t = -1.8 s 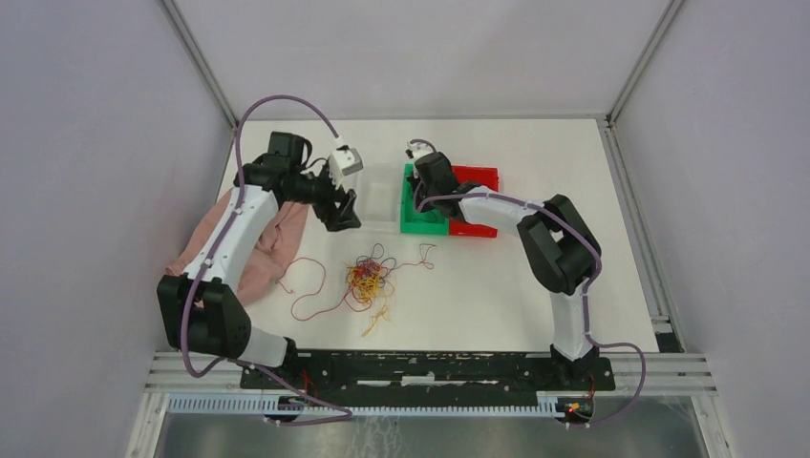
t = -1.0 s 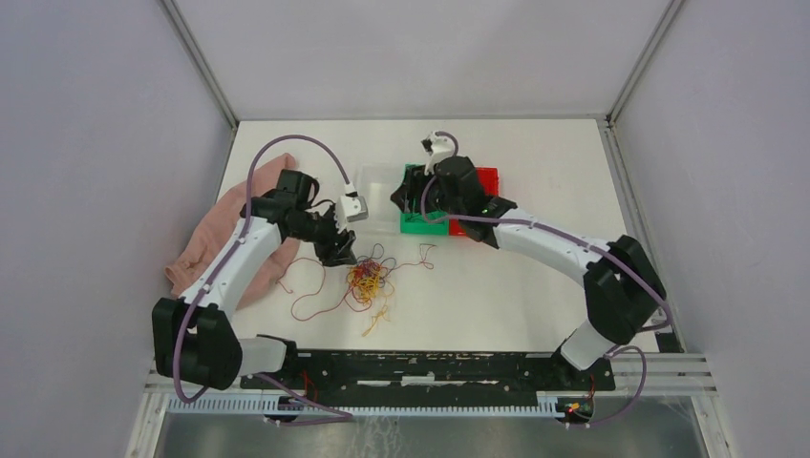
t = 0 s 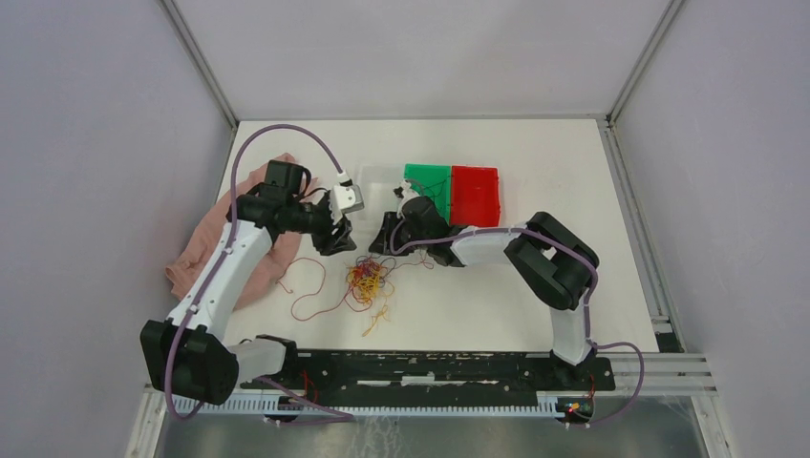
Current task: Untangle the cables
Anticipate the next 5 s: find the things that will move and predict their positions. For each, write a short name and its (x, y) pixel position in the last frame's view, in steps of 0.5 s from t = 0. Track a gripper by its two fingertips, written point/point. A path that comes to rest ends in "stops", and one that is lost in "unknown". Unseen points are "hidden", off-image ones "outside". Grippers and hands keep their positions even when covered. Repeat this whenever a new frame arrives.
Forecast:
red and yellow cable tangle: (361, 283) (360, 275) (359, 267) (357, 262) (354, 256) (358, 257) (360, 262) (355, 253) (348, 253) (341, 274) (340, 283)
long dark purple cable: (371, 267) (366, 259) (362, 252) (359, 242) (356, 233) (360, 228) (360, 238) (356, 229) (345, 230) (347, 236) (346, 211)
dark purple cable: (372, 272) (368, 264) (365, 257) (361, 249) (359, 240) (364, 238) (366, 247) (360, 239) (347, 239) (348, 259) (353, 266)
yellow cable: (370, 288) (370, 280) (370, 271) (365, 261) (361, 252) (367, 252) (369, 260) (362, 251) (351, 251) (349, 273) (346, 280)
robot's left gripper: (351, 228)/(356, 247) (350, 226)/(355, 245) (350, 227)/(355, 243) (357, 225)/(357, 225) (361, 199)/(361, 199) (363, 200)/(363, 200) (362, 202)/(362, 202) (363, 202)/(363, 202) (362, 195)/(362, 195) (365, 177)/(365, 177) (352, 121)/(352, 121)
robot's right gripper: (371, 248)/(377, 248) (358, 235)/(358, 235) (351, 224)/(351, 224) (349, 225)/(349, 225) (352, 228)/(353, 225) (346, 231)/(350, 224) (367, 231)/(372, 219) (346, 229)/(351, 218) (330, 231)/(333, 222) (338, 249)/(343, 244) (341, 265)/(347, 260)

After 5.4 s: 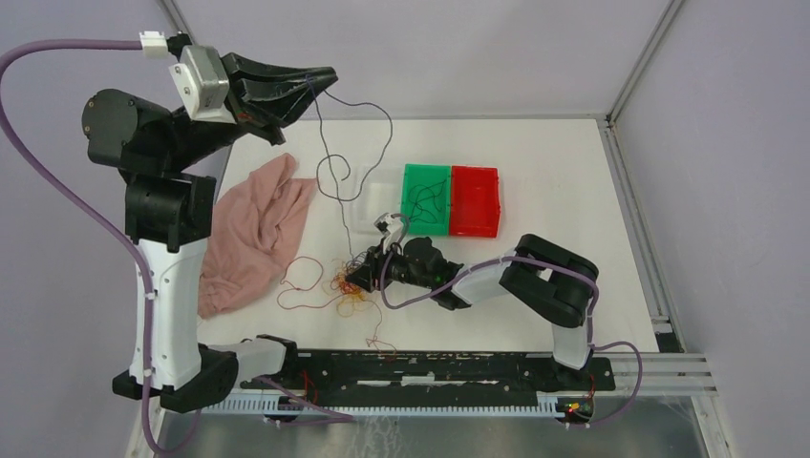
long dark purple cable: (347, 168) (304, 114) (325, 141) (347, 168) (353, 187) (356, 194) (367, 196) (383, 199) (403, 194) (417, 186) (420, 185)
dark purple cable: (358, 271) (369, 285) (372, 285) stops
robot's left gripper: (335, 70)/(335, 70) outside (276, 5)/(276, 5) (340, 97)/(340, 97) (338, 110)/(338, 110) (345, 122)/(345, 122) (355, 137)/(355, 137) (366, 136)/(366, 136) (399, 146)/(399, 146) (403, 144)/(403, 144) (406, 146)/(406, 146)
robot's right gripper: (346, 277)/(354, 271) (354, 289)/(365, 281) (348, 278)/(363, 266) (337, 234)/(352, 215) (351, 219)/(364, 207) (358, 212)/(375, 198) (370, 183)/(381, 176) (399, 155)/(399, 155) (428, 140)/(428, 140) (448, 119)/(448, 119) (435, 141)/(435, 141)

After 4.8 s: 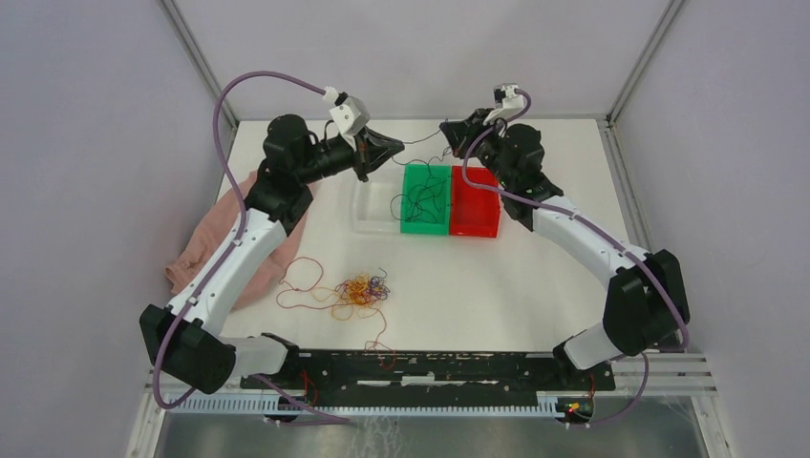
long dark purple cable: (419, 185) (422, 184) (425, 184) (427, 187) (427, 194) (427, 200) stops
robot's left gripper: (404, 145)/(404, 145) (406, 145)/(406, 145) (421, 136)/(421, 136) (422, 156)/(422, 156) (428, 195)/(428, 195) (429, 193)/(429, 193) (419, 179)/(419, 179) (425, 172)/(425, 172) (420, 184)/(429, 203) (391, 146)/(405, 174) (359, 216)/(365, 244)
robot's right gripper: (443, 124)/(443, 124) (430, 162)/(430, 162) (436, 159)/(453, 161) (464, 164)/(479, 167) (448, 164)/(463, 168) (426, 163)/(438, 166) (417, 179)/(423, 180) (463, 135)/(476, 140) (480, 161)/(491, 166) (458, 161)/(472, 166) (389, 226)/(402, 221)

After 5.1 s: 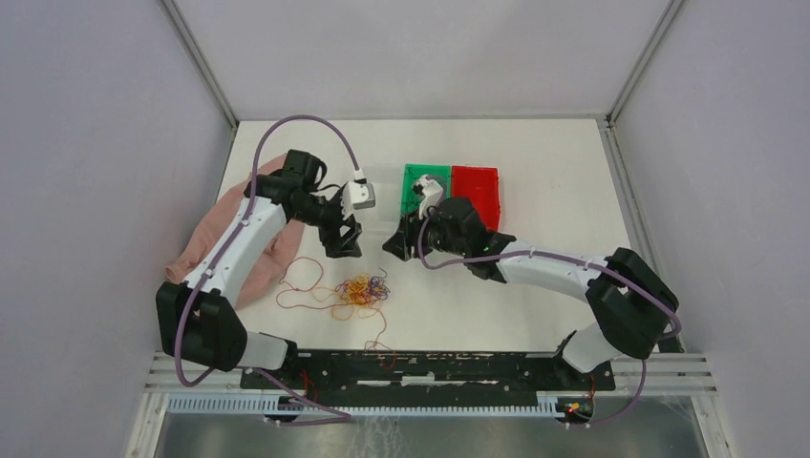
red and yellow cable tangle: (349, 295) (349, 295) (349, 294) (358, 288) (369, 286) (376, 286) stops
dark purple cable: (376, 286) (376, 286) (376, 282) (376, 262) (373, 253) (371, 240) (371, 224) (388, 214) (422, 200) stops
yellow cable: (358, 292) (358, 292) (358, 292) (366, 283) (377, 279) (385, 278) stops
robot's left gripper: (356, 227)/(361, 253) (347, 234)/(352, 262) (353, 227)/(358, 255) (372, 234)/(374, 263) (383, 248)/(383, 251) (381, 230)/(381, 230) (385, 211)/(385, 211) (376, 201)/(384, 226) (350, 222)/(363, 255) stops
robot's right gripper: (384, 244)/(397, 237) (377, 274)/(386, 268) (379, 250)/(379, 250) (365, 217)/(365, 217) (359, 201)/(359, 201) (393, 202)/(404, 193) (380, 224)/(387, 210) (396, 192)/(396, 192) (429, 176)/(429, 176) (443, 168)/(443, 168) (431, 165)/(431, 165)

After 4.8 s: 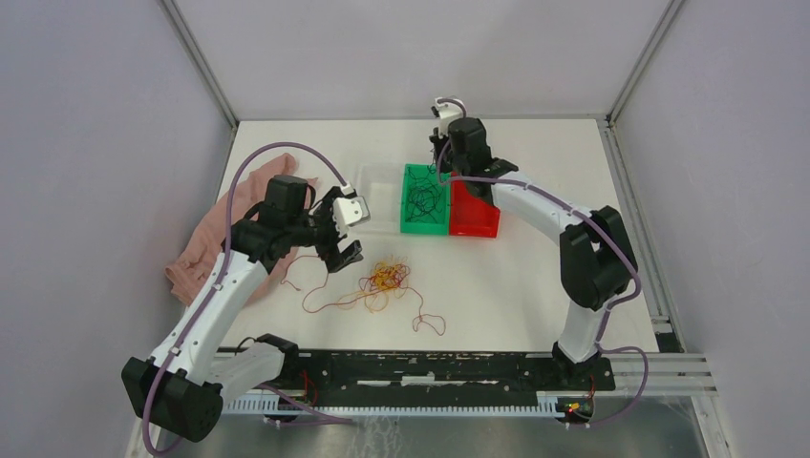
red and yellow cable tangle: (376, 286) (376, 286) (376, 286) (376, 286) (375, 284) (362, 261) (364, 262) (366, 262) (370, 266) stops
yellow cable: (385, 278) (385, 278) (385, 278) (385, 278) (383, 276) (368, 254) (369, 254) (371, 254) (375, 258) stops
robot's left gripper: (351, 222)/(362, 256) (351, 223)/(362, 258) (356, 238)/(364, 264) (344, 238)/(353, 262) (345, 239)/(352, 264) (351, 232)/(359, 258) (357, 250)/(360, 272) (358, 241)/(364, 260) (362, 242)/(362, 244) (360, 242)/(366, 253) (368, 246)/(371, 249)
robot's right gripper: (437, 152)/(437, 152) (422, 201)/(431, 196) (409, 168)/(430, 158) (386, 255)/(398, 245) (386, 250)/(386, 250) (369, 226)/(369, 226) (367, 225)/(367, 225) (368, 226)/(368, 226) (374, 230)/(374, 230) stops

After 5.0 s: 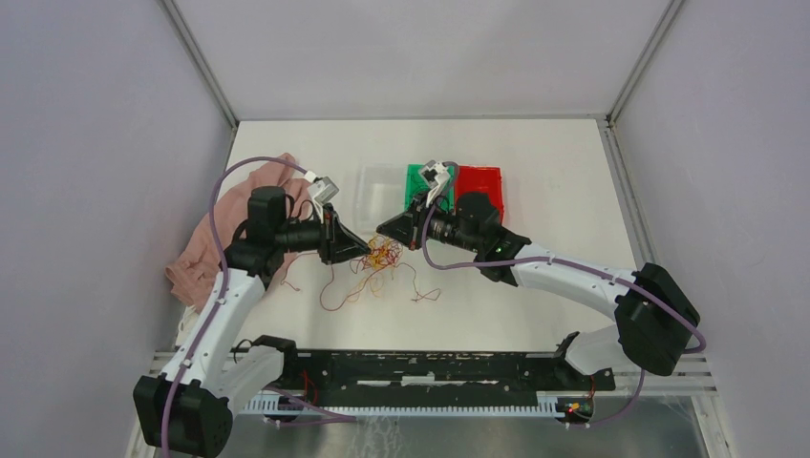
red and yellow cable tangle: (372, 264) (370, 263) (354, 254) (352, 258) (349, 252) (358, 264) (358, 267) (358, 280) (356, 294) stops
yellow cable: (378, 257) (376, 253) (362, 240) (359, 245) (355, 239) (364, 247) (365, 243) (360, 218) (345, 141) (340, 95) (361, 158)
robot's left gripper: (368, 246)/(371, 249) (369, 246)/(369, 246) (359, 223)/(359, 223) (360, 223)/(360, 223) (355, 207)/(355, 207) (363, 210)/(363, 210) (363, 203)/(363, 203) (364, 149)/(364, 149) (316, 52)/(316, 52) outside (315, 76)/(315, 76)
robot's right gripper: (378, 228)/(378, 228) (377, 227)/(378, 226) (387, 231)/(401, 218) (357, 243)/(362, 223) (346, 227)/(351, 212) (365, 239)/(371, 220) (343, 234)/(345, 224) (347, 251)/(351, 244) (349, 268)/(355, 260) (358, 278)/(368, 267) (356, 222)/(371, 199)

